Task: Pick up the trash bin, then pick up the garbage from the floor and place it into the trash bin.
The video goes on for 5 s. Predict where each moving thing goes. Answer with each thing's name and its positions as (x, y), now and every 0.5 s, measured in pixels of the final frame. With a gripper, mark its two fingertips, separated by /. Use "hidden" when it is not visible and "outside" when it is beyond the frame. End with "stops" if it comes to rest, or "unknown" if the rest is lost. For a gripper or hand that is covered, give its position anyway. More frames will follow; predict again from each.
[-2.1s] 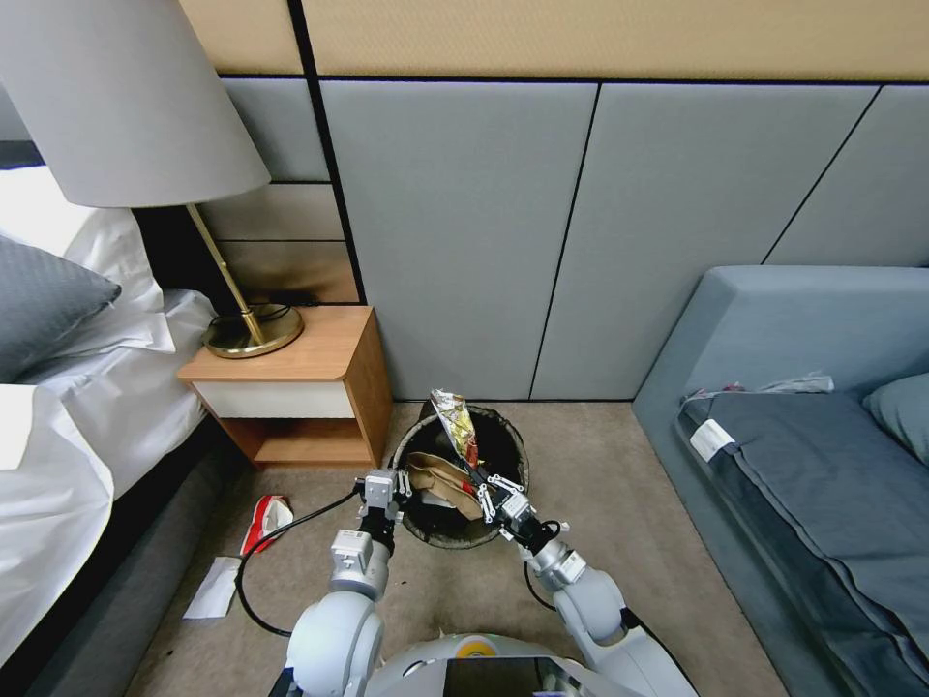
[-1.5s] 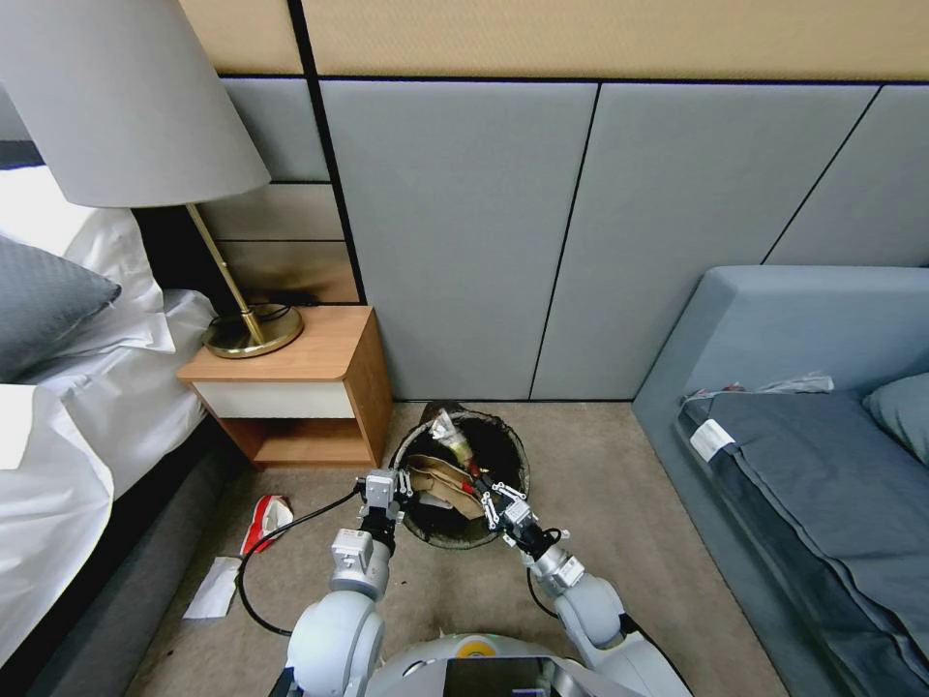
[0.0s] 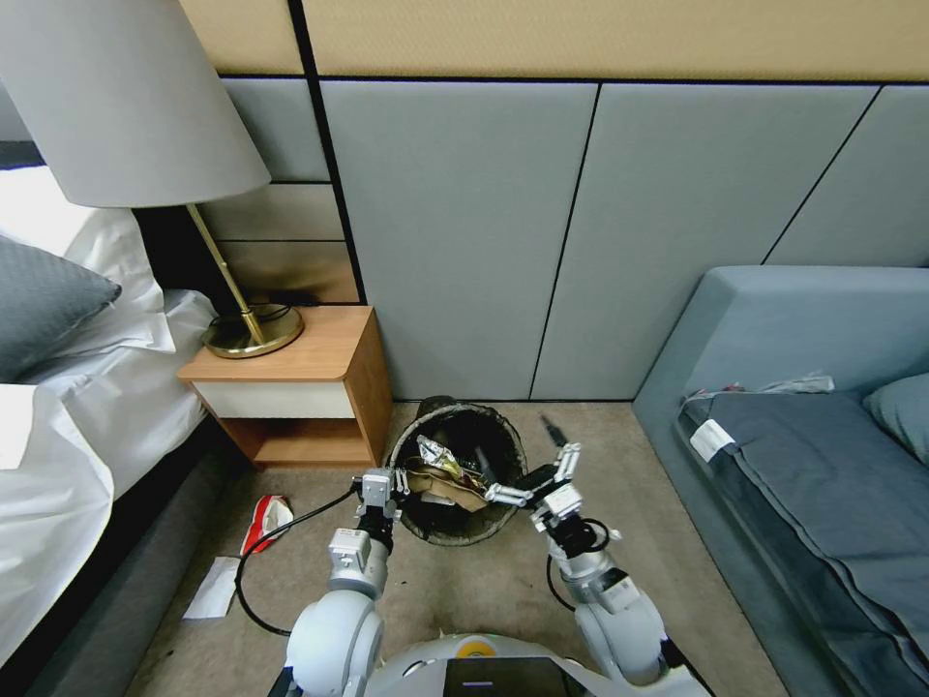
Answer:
black-lined trash bin: (459, 473) (459, 479) (460, 491) (463, 497) stops
silver and yellow foil wrapper: (444, 462) (444, 466) (445, 476) stops
crushed red and white paper cup: (267, 523) (267, 523) (267, 523) (276, 516) (301, 499) (323, 486) (343, 477) (364, 470) (385, 462) (421, 453) hidden
white tissue: (213, 588) (213, 588) (213, 588) (224, 579) (251, 554) (275, 535) (296, 521) (319, 508) (341, 495) (376, 479) (408, 472)
robot's left gripper: (402, 449)/(402, 449) (403, 456)/(403, 456) (406, 466)/(406, 466) stops
robot's right gripper: (540, 412)/(481, 443) (605, 404)/(538, 418) (620, 422)/(555, 430) (618, 414)/(554, 423) (618, 409)/(554, 418) (618, 409)/(553, 418) (622, 406)/(557, 413) stops

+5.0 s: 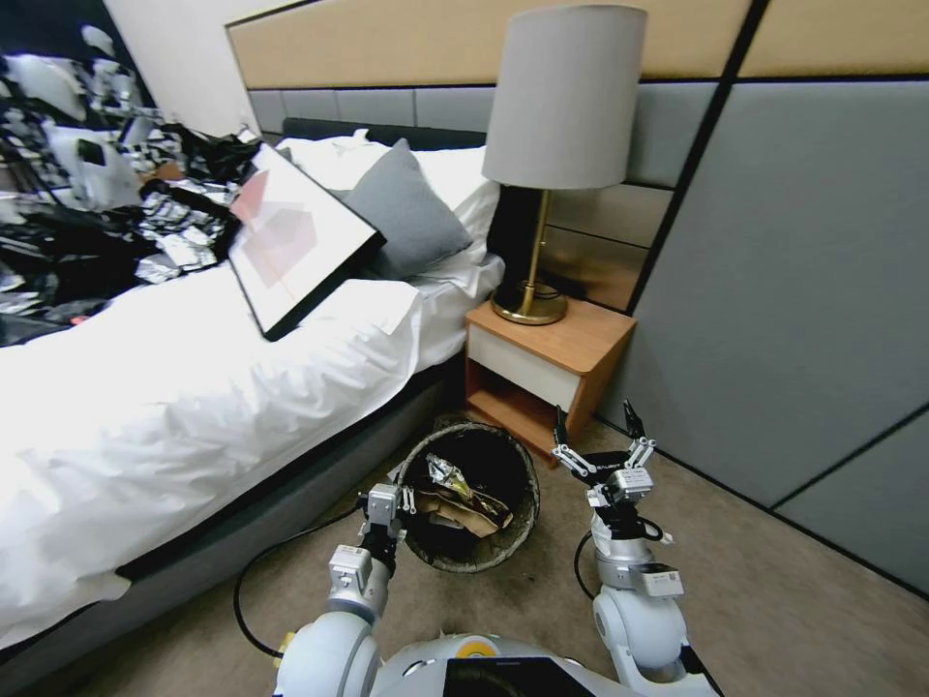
crushed red and white paper cup: hidden hidden (515, 452) (547, 462) (573, 471) (582, 473) stops
white tissue: (408, 472) hidden hidden hidden (528, 469) (534, 472) stops
robot's right gripper: (621, 402)/(557, 409) (622, 402)/(558, 409) (623, 402)/(559, 408) (624, 402)/(560, 408) (624, 399)/(560, 406) (623, 398)/(559, 405) (627, 395)/(562, 402) (611, 393)/(560, 390) (592, 440)/(553, 436) (597, 470)/(560, 465) (599, 482)/(565, 475)

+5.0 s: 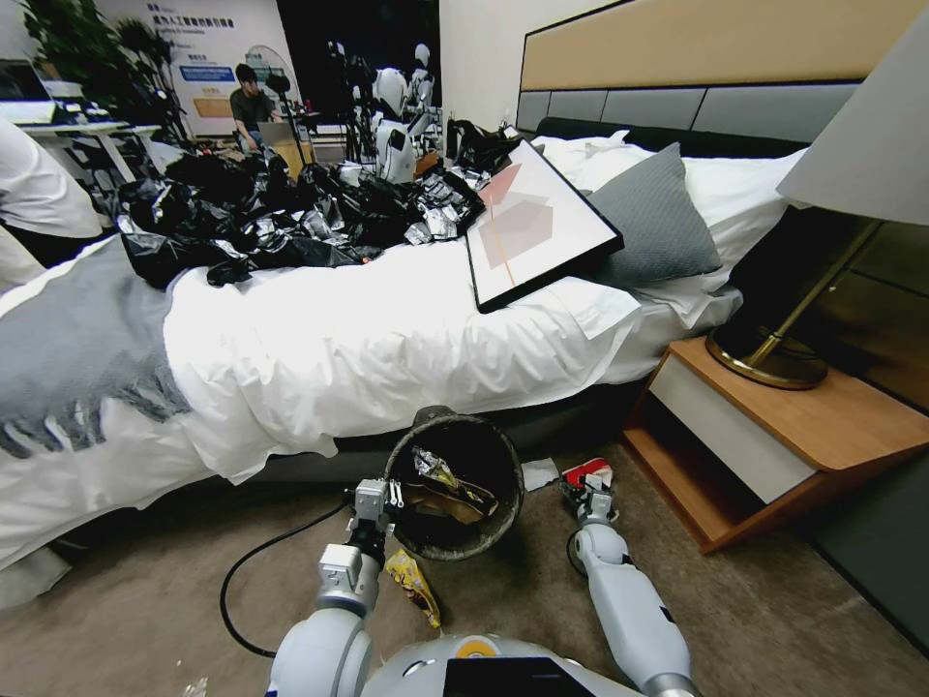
crushed red and white paper cup: (586, 475) (586, 475) (586, 475) (590, 476) (599, 478) (604, 482) (605, 469) (605, 428) (572, 396) (500, 432) (460, 478)
robot's right gripper: (599, 482)/(565, 475) (594, 481)/(561, 473) (598, 486)/(565, 478) (594, 483)/(566, 476) (590, 483)/(579, 481) (585, 479)/(585, 479) (587, 467)/(587, 467) (584, 424)/(584, 424) (546, 391)/(546, 391) (462, 461)/(462, 461) (438, 505)/(438, 505)

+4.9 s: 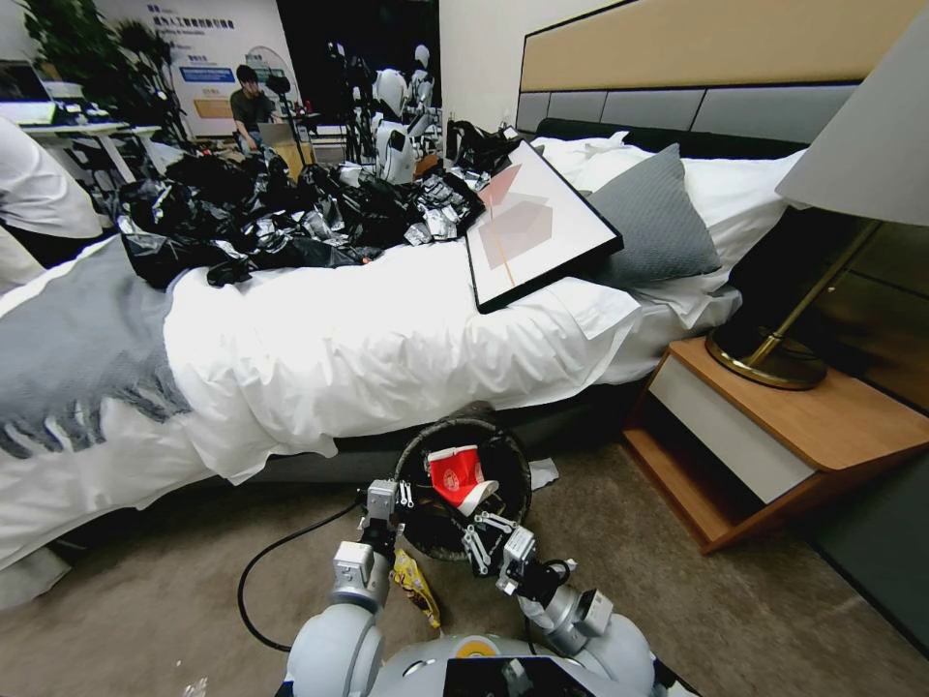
black-lined trash bin: (463, 485) (463, 485) (462, 484) (461, 482) (453, 474) (448, 469) (444, 473) (437, 475) stops
silver and yellow foil wrapper: (446, 478) (445, 479) (443, 479) (441, 478) (432, 472) (426, 468) (422, 471) (415, 473) stops
crushed red and white paper cup: (460, 478) (458, 478) (465, 481) (478, 486) (478, 484) (474, 481) (470, 483) (463, 485) stops
robot's left gripper: (407, 461)/(407, 461) (408, 460)/(408, 460) (405, 459)/(406, 459) (405, 457)/(405, 457) (398, 452)/(398, 452) (389, 445)/(389, 446) (389, 453)/(389, 453) (380, 455)/(380, 455) stops
robot's right gripper: (442, 500)/(441, 500) (438, 504)/(438, 504) (455, 485)/(434, 504) (491, 484)/(446, 511) (507, 495)/(462, 522) (524, 492)/(479, 522) (552, 447)/(498, 473) (624, 423)/(557, 430) (626, 426)/(565, 429) (571, 448)/(530, 448) (549, 468)/(514, 469)

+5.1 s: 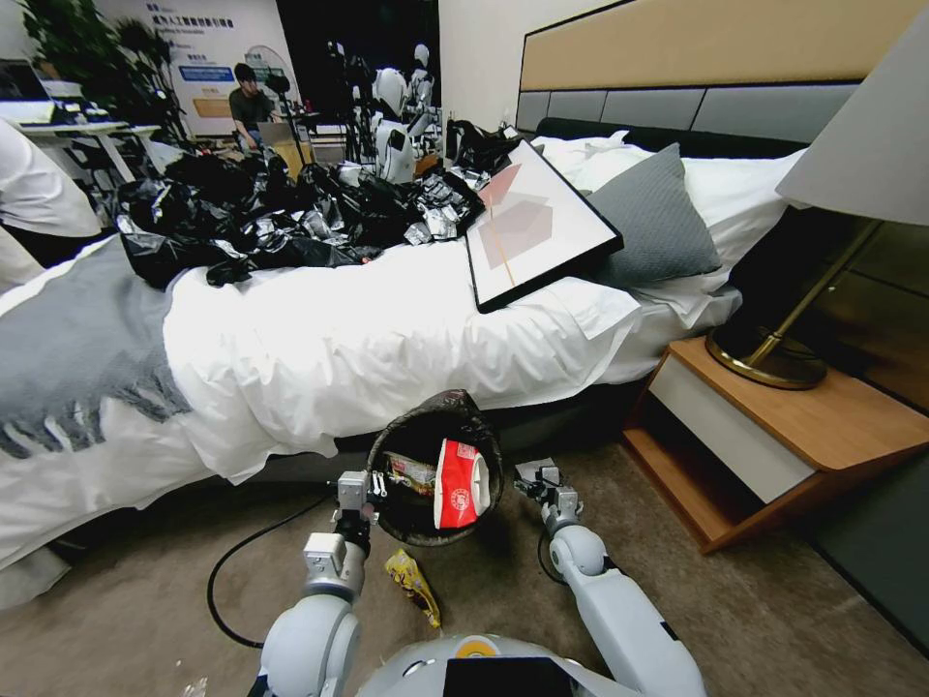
black-lined trash bin: (436, 472) (437, 473) (438, 475) (438, 476) (438, 476) (438, 476) (439, 476) (440, 477) (443, 481) (448, 486) (452, 488)
silver and yellow foil wrapper: (414, 472) (415, 473) (416, 475) (416, 476) (417, 476) (417, 476) (417, 476) (419, 477) (421, 481) (426, 485) (429, 488)
white tissue: (537, 473) (537, 473) (537, 473) (537, 473) (537, 473) (540, 474) (543, 473) (540, 453) (505, 416) (450, 430) (435, 451)
robot's left gripper: (379, 452)/(380, 452) (380, 453)/(380, 453) (380, 454)/(380, 454) (381, 455)/(382, 455) (381, 456)/(381, 456) (381, 455)/(381, 455) (383, 454)/(383, 454) (385, 456)/(385, 456) (386, 458)/(386, 458) (392, 462)/(392, 462) (395, 466)/(395, 466)
robot's right gripper: (550, 469)/(515, 470) (549, 463)/(516, 466) (549, 474)/(517, 477) (550, 477)/(519, 481) (546, 476)/(517, 480) (542, 480)/(528, 481) (540, 482)/(540, 482) (538, 464)/(538, 464) (527, 433)/(527, 433) (458, 443)/(458, 443) (431, 483)/(431, 483)

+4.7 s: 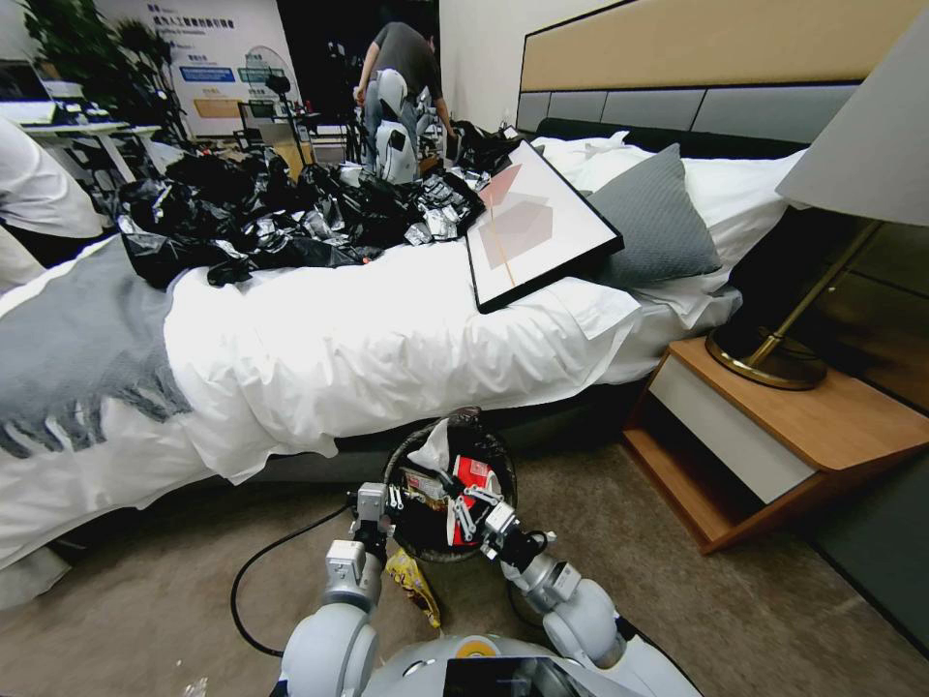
crushed red and white paper cup: (473, 500) (475, 493) (477, 486) (475, 484) (472, 482) (470, 482) (469, 483) (467, 482) stops
white tissue: (431, 449) (438, 453) (444, 457) (443, 461) (440, 466) hidden hidden hidden hidden hidden hidden
robot's right gripper: (436, 472)/(436, 472) (433, 481)/(433, 481) (442, 471)/(442, 471) (452, 463)/(442, 469) (466, 457)/(434, 477) (480, 444)/(434, 474) (533, 411)/(475, 435) (561, 400)/(504, 414) (572, 404)/(516, 415) stops

